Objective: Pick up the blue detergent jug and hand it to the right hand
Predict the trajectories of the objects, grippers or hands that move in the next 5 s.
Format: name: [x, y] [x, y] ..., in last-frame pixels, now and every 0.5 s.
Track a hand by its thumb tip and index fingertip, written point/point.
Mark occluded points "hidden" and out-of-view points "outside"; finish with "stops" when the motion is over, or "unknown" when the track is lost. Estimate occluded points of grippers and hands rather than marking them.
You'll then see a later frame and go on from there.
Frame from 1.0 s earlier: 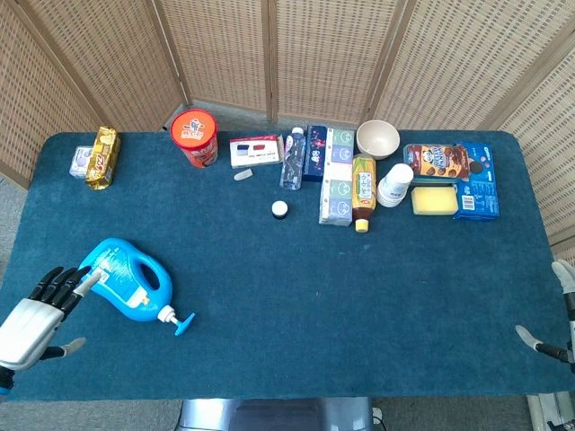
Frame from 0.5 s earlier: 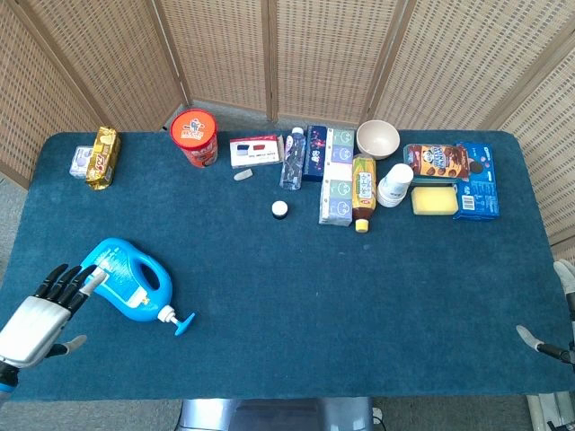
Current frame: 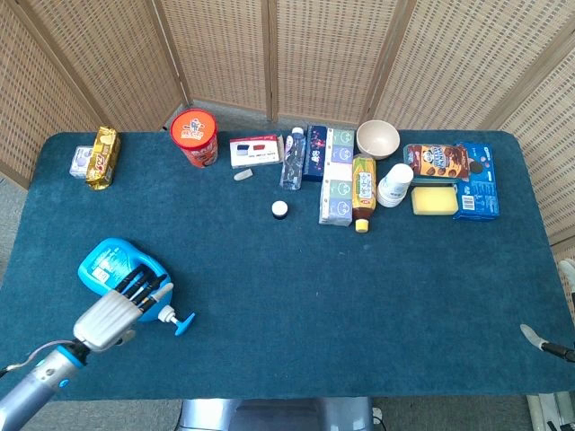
blue detergent jug: [128, 282] [128, 282] [126, 284] [119, 290] [147, 279] [194, 274] [242, 295] [285, 313] [305, 314] [319, 313] [332, 313]
left hand: [134, 333]/[172, 285] [163, 322]/[189, 288] [173, 321]/[188, 302] [171, 319]/[184, 301] [160, 320]/[179, 293] [194, 304]/[196, 282] [238, 323]/[240, 302] [281, 342]/[286, 321] [304, 341]/[309, 321] [322, 339]/[325, 320] [336, 340]/[334, 324]
right hand: [522, 325]/[561, 262] [522, 324]/[562, 261] [523, 324]/[565, 261] [521, 325]/[562, 261] [516, 327]/[554, 262] [496, 323]/[526, 259] [463, 307]/[486, 238] [431, 300]/[443, 227] [407, 302]/[411, 227] [379, 302]/[376, 225] [353, 299]/[349, 223]

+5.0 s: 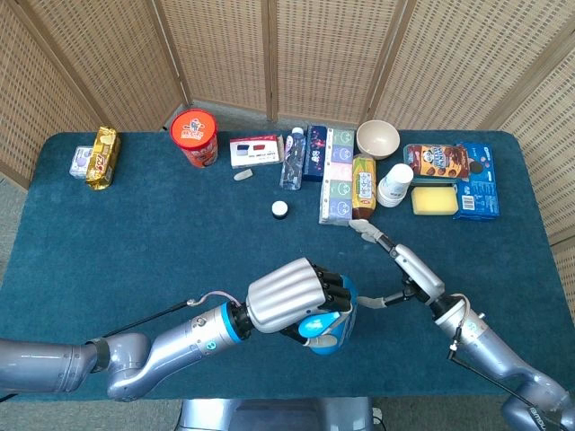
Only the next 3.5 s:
blue detergent jug: [332, 313] [334, 317] [336, 315] [337, 308] [353, 306] [358, 305] [374, 297] [389, 293]
left hand: [336, 340]/[334, 324] [349, 347]/[347, 330] [354, 333]/[343, 329] [351, 328]/[342, 320] [345, 331]/[357, 312] [320, 334]/[368, 279] [228, 304]/[261, 230] [130, 269]/[140, 193]
right hand: [353, 299]/[349, 223] [337, 302]/[332, 227] [334, 298]/[317, 240] [335, 295]/[329, 265] [343, 292]/[343, 273] [354, 291]/[351, 271] [373, 287]/[372, 265] [388, 284]/[387, 261]

